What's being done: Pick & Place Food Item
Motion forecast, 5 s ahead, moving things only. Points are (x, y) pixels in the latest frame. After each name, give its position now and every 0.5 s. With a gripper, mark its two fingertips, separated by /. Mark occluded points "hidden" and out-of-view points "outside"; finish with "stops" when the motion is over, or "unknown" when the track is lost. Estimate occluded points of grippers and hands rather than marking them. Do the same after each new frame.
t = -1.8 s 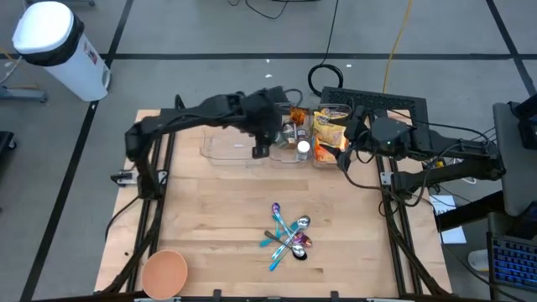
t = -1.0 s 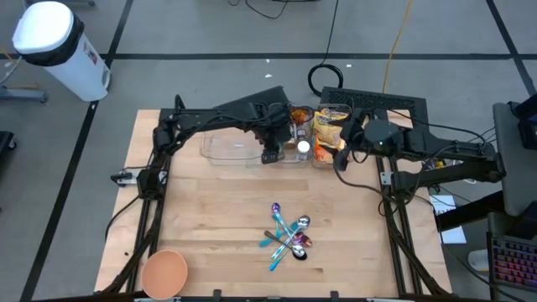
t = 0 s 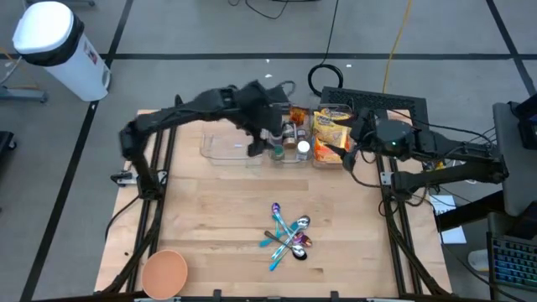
robot's left gripper: (275, 133)/(273, 149) (269, 184)/(261, 200) (268, 199)/(262, 216) (269, 188)/(267, 206) (271, 187)/(269, 203) (271, 187)/(270, 203) (276, 204)/(274, 217) (282, 217)/(278, 228) (283, 215)/(280, 224) (280, 219)/(277, 226) (279, 221)/(278, 223)
robot's right gripper: (325, 144)/(333, 123) (319, 197)/(318, 174) (326, 201)/(325, 180) (344, 191)/(343, 171) (338, 181)/(341, 162) (336, 168)/(342, 149) (337, 163)/(343, 146) stops

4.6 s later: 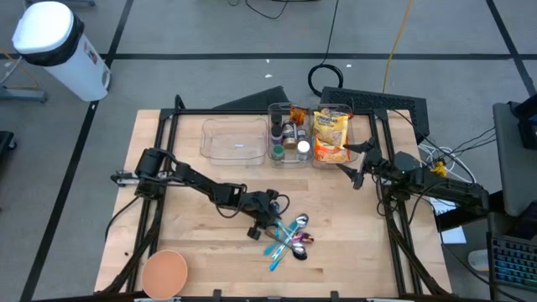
silver spoon with pale blue handle: (287, 234) (292, 228) (291, 211) (265, 169) (245, 142) (244, 140) (246, 140) (245, 144) (244, 150) stops
robot's left gripper: (280, 219)/(277, 225) (278, 221)/(278, 223) (281, 215)/(281, 217) (250, 165)/(250, 167) (227, 145)/(228, 146) (232, 148)/(232, 150) (234, 147)/(235, 149) (233, 145)/(236, 150) (236, 135)/(243, 147) (256, 179)/(256, 195) (271, 204)/(268, 218)

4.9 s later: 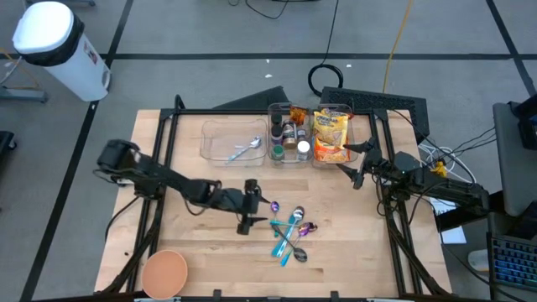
small purple spoon with green handle: (275, 217) (275, 217) (275, 217) (275, 217) hidden (263, 199) hidden (233, 138) (235, 141) (237, 144) (239, 147)
robot's left gripper: (270, 203)/(267, 218) (273, 201)/(271, 211) (277, 202)/(279, 216) (270, 200)/(277, 212) (268, 199)/(271, 204) (271, 195)/(271, 196) (257, 162)/(258, 162) (247, 137)/(247, 137) (243, 141)/(243, 141) (245, 140)/(245, 141) (249, 131)/(253, 139)

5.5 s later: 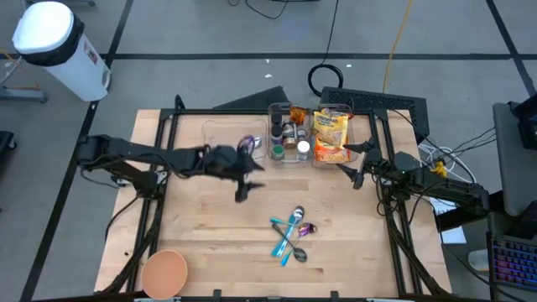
dark metal spoon: (290, 244) (290, 244) (290, 244) (290, 244) (290, 244) (290, 244) (290, 244) (294, 237) (297, 229) (282, 203) (256, 164)
robot's left gripper: (265, 170)/(265, 185) (275, 217)/(270, 232) (274, 219)/(271, 233) (274, 218)/(270, 232) (270, 218)/(268, 232) (278, 220)/(275, 234) (279, 222)/(274, 236) (277, 226)/(276, 229) (277, 223)/(276, 227) (269, 199)/(268, 203) (240, 164)/(241, 169)

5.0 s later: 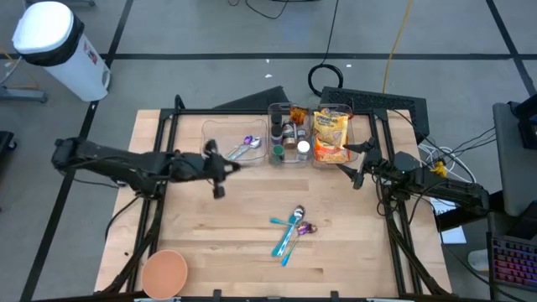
dark metal spoon: (256, 164) (236, 133) (236, 140) (236, 146) (236, 151) stops
robot's left gripper: (240, 164)/(241, 169) (221, 142)/(223, 145) (220, 142)/(222, 145) (224, 151)/(226, 153) (221, 148)/(226, 153) (234, 145)/(239, 153) (254, 176)/(254, 189) (268, 206)/(263, 228) (272, 221)/(267, 241) stops

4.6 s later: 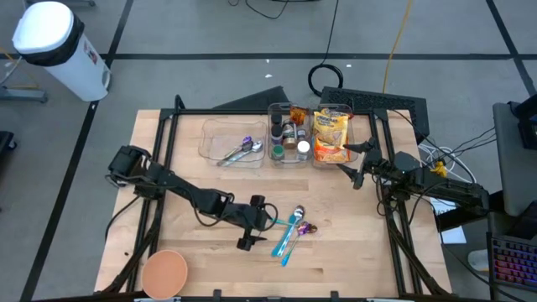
copper spoon with teal handle: (294, 224) (294, 224) (294, 224) (294, 224) (294, 224) (294, 224) (292, 222) (287, 217) (281, 212) (286, 217) (287, 219)
robot's left gripper: (271, 220)/(266, 239) (272, 220)/(266, 239) (272, 220)/(266, 239) (272, 220)/(266, 239) (270, 215)/(265, 234) (281, 214)/(276, 233) (280, 216)/(277, 229) (278, 219)/(278, 220) (277, 214)/(277, 214) (270, 210)/(270, 210) (279, 213)/(278, 223)

